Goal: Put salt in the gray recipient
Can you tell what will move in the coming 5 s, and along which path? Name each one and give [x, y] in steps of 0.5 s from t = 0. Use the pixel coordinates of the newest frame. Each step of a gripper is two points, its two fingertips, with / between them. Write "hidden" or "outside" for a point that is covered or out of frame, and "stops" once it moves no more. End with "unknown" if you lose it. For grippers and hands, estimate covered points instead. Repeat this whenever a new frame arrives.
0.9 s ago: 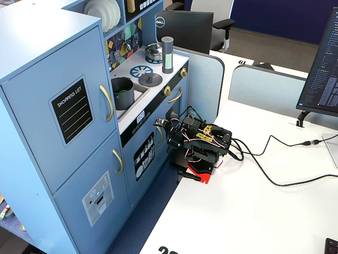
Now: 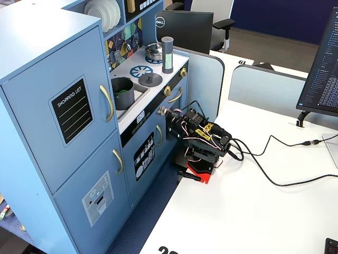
gray cylindrical salt shaker: [167, 55] [167, 55] [167, 55] [167, 55] [167, 55] [166, 55] [160, 53] [142, 54] [125, 69] [118, 69] [114, 67]
black robot gripper: [167, 141]/[168, 142] [171, 88]/[174, 88] [164, 65]/[177, 66] [158, 59]/[175, 57] [155, 55]/[172, 54] [151, 51]/[170, 51] [152, 50]/[164, 50] [135, 49]/[145, 55] [121, 60]/[124, 73] [114, 60]/[112, 75] [111, 58]/[109, 73]

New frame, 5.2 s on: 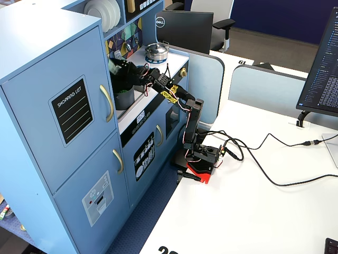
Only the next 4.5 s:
gray cylindrical salt shaker: [112, 67] [110, 70] [111, 68] [128, 62] [150, 55] [168, 50] [166, 54] stops
black robot gripper: [109, 58]/[108, 73] [107, 60]/[106, 77] [107, 58]/[107, 74] [123, 54]/[127, 65] [144, 50]/[152, 55] [160, 48]/[172, 47] [158, 51]/[171, 50] [158, 66]/[169, 65] [159, 97]/[167, 97] [161, 129]/[165, 130]

